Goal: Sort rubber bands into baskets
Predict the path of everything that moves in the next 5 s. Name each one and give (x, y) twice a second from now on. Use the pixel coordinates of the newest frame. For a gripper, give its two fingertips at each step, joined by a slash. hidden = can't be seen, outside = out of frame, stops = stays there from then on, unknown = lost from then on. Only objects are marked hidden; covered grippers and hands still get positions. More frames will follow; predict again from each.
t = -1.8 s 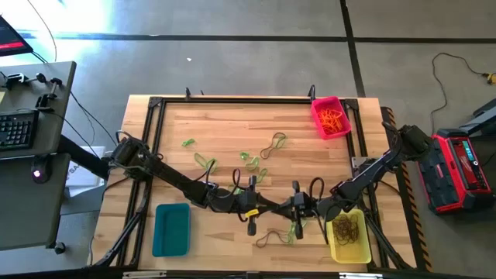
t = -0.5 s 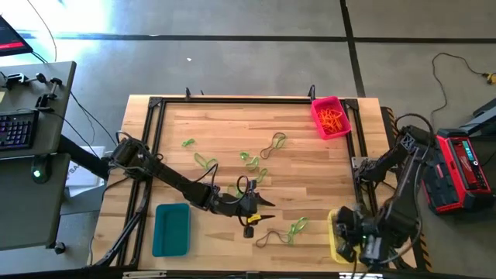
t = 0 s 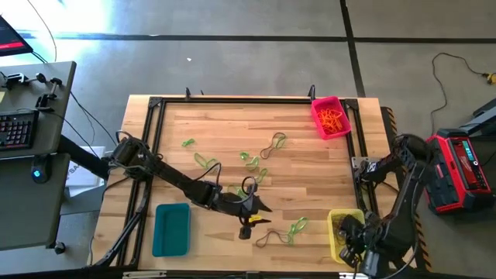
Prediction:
robot's left gripper: (273, 212)/(272, 221) (270, 220)/(268, 228) (274, 225)/(272, 233) (273, 225)/(271, 233) (273, 227)/(272, 235) (272, 228)/(271, 229) (277, 217)/(277, 217) (274, 225)/(274, 229) (272, 225)/(271, 231) stops
robot's right gripper: (350, 239)/(350, 239) (346, 240)/(350, 233) (353, 245)/(357, 237) (357, 247)/(361, 238) (357, 246)/(360, 238) (355, 244)/(358, 236) (340, 234)/(343, 225) (315, 241)/(317, 231) (306, 232)/(308, 221) (303, 228)/(305, 217) (303, 228)/(305, 217)

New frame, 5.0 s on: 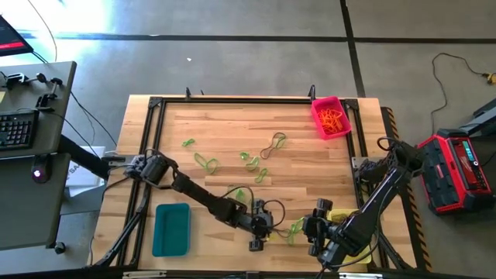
robot's left gripper: (271, 226)/(271, 232) (274, 228)/(274, 228) (278, 222)/(278, 222) (281, 219)/(281, 219) (283, 216)/(283, 216) (283, 219)/(283, 219) (280, 214)/(280, 220) (286, 222)/(284, 230) (273, 207)/(271, 215) (248, 191)/(246, 198) (243, 183)/(241, 191)
robot's right gripper: (303, 228)/(305, 217) (303, 225)/(304, 218) (300, 221)/(300, 221) (290, 226)/(290, 226) (284, 225)/(286, 216) (283, 219)/(284, 216) (300, 214)/(300, 214) (344, 225)/(344, 225) (348, 227)/(348, 227) (344, 226)/(344, 226) (360, 217)/(360, 217)

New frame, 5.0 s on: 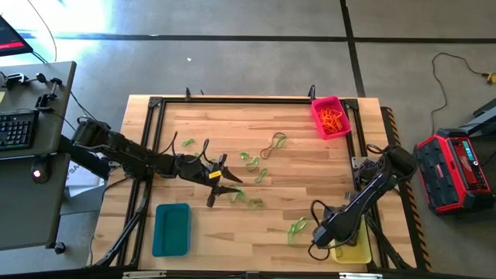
brown rubber band: (272, 146) (272, 146) (272, 146) (272, 146) hidden hidden hidden hidden hidden (293, 177) hidden
robot's left gripper: (243, 183)/(241, 191) (243, 183)/(241, 191) (242, 184)/(240, 192) (244, 172)/(243, 177) (244, 160)/(244, 163) stops
robot's right gripper: (360, 217)/(360, 217) (344, 234)/(344, 234) (355, 235)/(355, 227) (327, 209)/(327, 209) (284, 176)/(284, 175) (265, 159)/(267, 153) (262, 159)/(264, 156) (269, 156)/(269, 156) (278, 155)/(278, 155) (305, 175)/(305, 175) (336, 202)/(336, 202)

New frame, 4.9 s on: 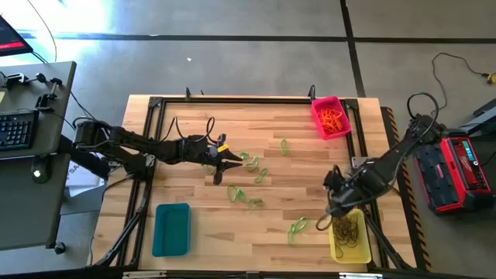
brown rubber band: hidden hidden (357, 222) (347, 231) hidden hidden (345, 236) stops
robot's left gripper: (243, 161)/(243, 164) (243, 161)/(243, 164) (243, 161)/(243, 164) (243, 161)/(243, 164) (243, 160)/(243, 163) (241, 162)/(241, 165) (225, 161)/(226, 163) (201, 149)/(204, 155) (187, 142)/(192, 147) (187, 141)/(191, 146) (186, 142)/(187, 144)
robot's right gripper: (333, 196)/(333, 196) (346, 219)/(346, 219) (358, 220)/(358, 220) (355, 229)/(355, 229) (345, 237)/(347, 234) (336, 221)/(338, 215) (291, 192)/(291, 191) (275, 173)/(275, 173) (275, 170)/(275, 170) (276, 168)/(276, 168) (276, 165)/(276, 164)

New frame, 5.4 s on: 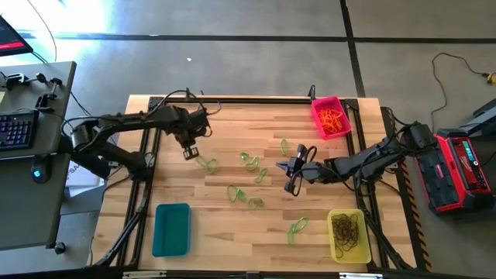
robot's left gripper: (190, 142)/(190, 143) (180, 180)/(180, 180) (167, 223)/(167, 223) (170, 224)/(170, 228) (183, 211)/(183, 216) (201, 187)/(201, 191) (207, 168)/(205, 174) (208, 167)/(206, 171) (205, 169)/(205, 169) (194, 201)/(194, 201) (171, 231)/(171, 231)

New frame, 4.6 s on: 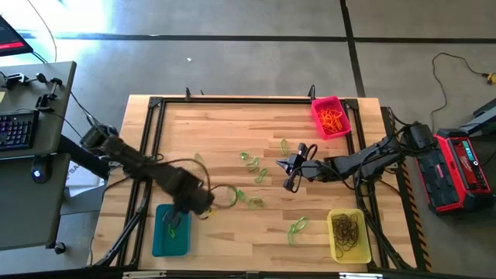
robot's left gripper: (188, 209)/(188, 209) (171, 233)/(171, 233) (173, 234)/(173, 235) (171, 231)/(170, 238) (180, 221)/(180, 221) (197, 184)/(197, 184) (200, 159)/(200, 159) (200, 146)/(201, 149) (198, 140)/(199, 143) (201, 144)/(202, 147) (203, 141)/(205, 146)

